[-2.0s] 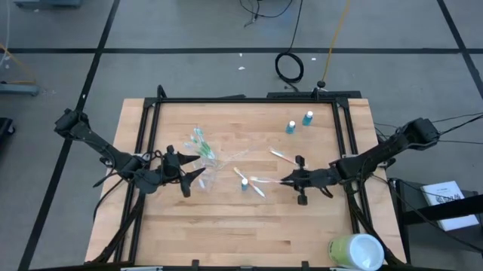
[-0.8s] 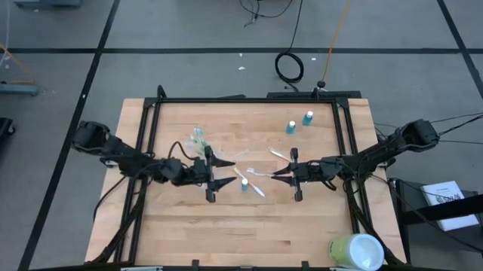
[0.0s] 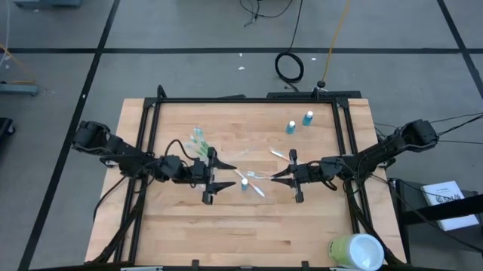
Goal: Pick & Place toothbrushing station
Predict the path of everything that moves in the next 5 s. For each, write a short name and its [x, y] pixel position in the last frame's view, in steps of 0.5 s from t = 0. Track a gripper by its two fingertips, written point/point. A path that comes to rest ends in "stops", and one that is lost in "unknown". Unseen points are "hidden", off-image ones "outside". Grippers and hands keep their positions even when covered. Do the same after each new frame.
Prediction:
robot's left gripper: [236, 169]/[236, 183] [236, 168]/[235, 183] [248, 170]/[247, 185] [248, 167]/[248, 181] [248, 167]/[248, 181] [248, 166]/[247, 181] [249, 168]/[248, 183] [249, 167]/[248, 182] [249, 168]/[248, 183] [254, 169]/[253, 184] [254, 172]/[253, 182]

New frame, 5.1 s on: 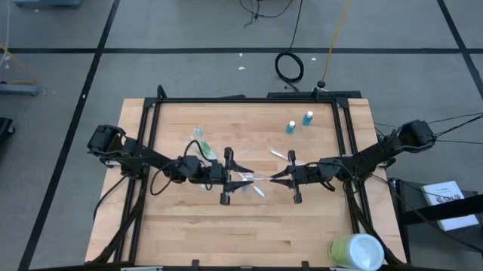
orange and white toothbrush: [262, 178] [262, 178] [262, 178] [262, 178] [262, 178] [251, 178] [231, 175] [209, 173] [195, 170] stops
robot's left gripper: [254, 172]/[253, 181] [253, 174]/[253, 180] [253, 175]/[253, 179] [253, 175]/[253, 178] [253, 175]/[253, 178] [244, 171]/[244, 174] [222, 174]/[222, 177] [202, 168]/[203, 171] [189, 160]/[190, 162] stops
robot's right gripper: [270, 180]/[269, 179] [270, 180]/[269, 179] [270, 180]/[269, 179] [270, 181]/[269, 178] [275, 185]/[273, 171] [283, 183]/[281, 168] stops

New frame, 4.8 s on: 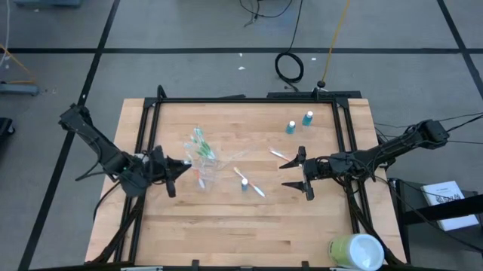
robot's left gripper: [191, 163]/[192, 165] [191, 163]/[192, 165] [193, 164]/[194, 165] [195, 163]/[196, 164] [196, 163]/[197, 164] [196, 163]/[198, 165] [195, 162]/[200, 168] [191, 152]/[195, 162] [195, 162]/[195, 176] [199, 156]/[200, 170] [201, 157]/[202, 171]
robot's right gripper: [282, 184]/[280, 169] [282, 184]/[280, 169] [282, 183]/[280, 169] [282, 183]/[280, 169] [282, 183]/[280, 169] [282, 184]/[280, 169] [282, 184]/[280, 169] [282, 184]/[280, 169] [286, 172]/[289, 159] [281, 163]/[285, 153] [272, 166]/[275, 156]

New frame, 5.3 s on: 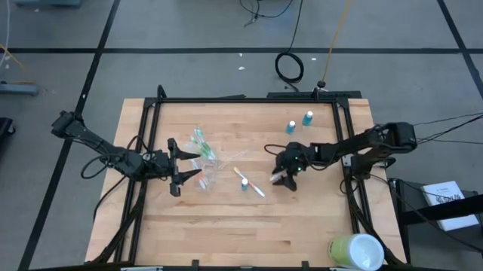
pink and white toothbrush: [286, 170] [285, 169] [285, 169] [278, 178] [276, 179] [275, 179] [274, 180] [273, 178] [266, 177] [260, 158] [251, 156]
robot's right gripper: [272, 185]/[272, 175] [289, 193]/[291, 183] [292, 164]/[299, 155] [273, 170]/[276, 161] [275, 191]/[274, 181] [279, 189]/[284, 181] [276, 193]/[281, 186] [281, 188]/[284, 183] [281, 182]/[281, 181] [277, 162]/[278, 161] [261, 155]/[261, 154]

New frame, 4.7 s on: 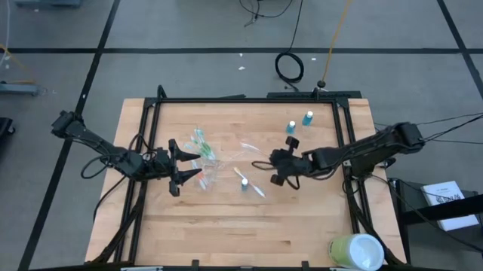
pink and white toothbrush: [257, 151] [246, 160] [247, 171] stops
robot's left gripper: [201, 157]/[202, 170] [212, 155]/[215, 167] [222, 161]/[224, 174] [227, 161]/[228, 175] [236, 163]/[236, 178] [239, 165]/[239, 180] [239, 172]/[238, 178] stops
robot's right gripper: [270, 157]/[271, 155] [255, 163]/[255, 162] [253, 173]/[253, 171] stops

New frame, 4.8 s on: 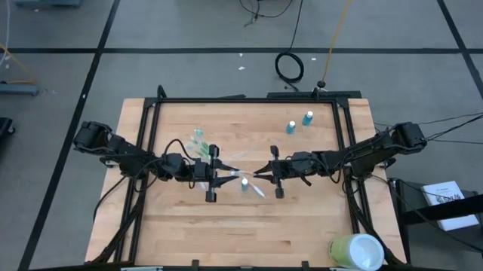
pink and white toothbrush: [247, 174] [247, 174] [244, 174] [241, 175] [221, 172] [201, 170] [201, 172] stops
robot's left gripper: [239, 172]/[238, 178] [239, 172]/[238, 178] [239, 174]/[238, 177] [237, 173]/[237, 174] [214, 160]/[215, 162] [193, 158]/[193, 159] [195, 159]/[196, 160] [200, 163]/[201, 164] [203, 166]/[204, 167] [198, 160]/[203, 169] [196, 160]/[200, 170]
robot's right gripper: [253, 174]/[253, 173] [253, 174]/[253, 173] [253, 174]/[253, 173] [258, 179]/[257, 166] [271, 177]/[270, 162] stops

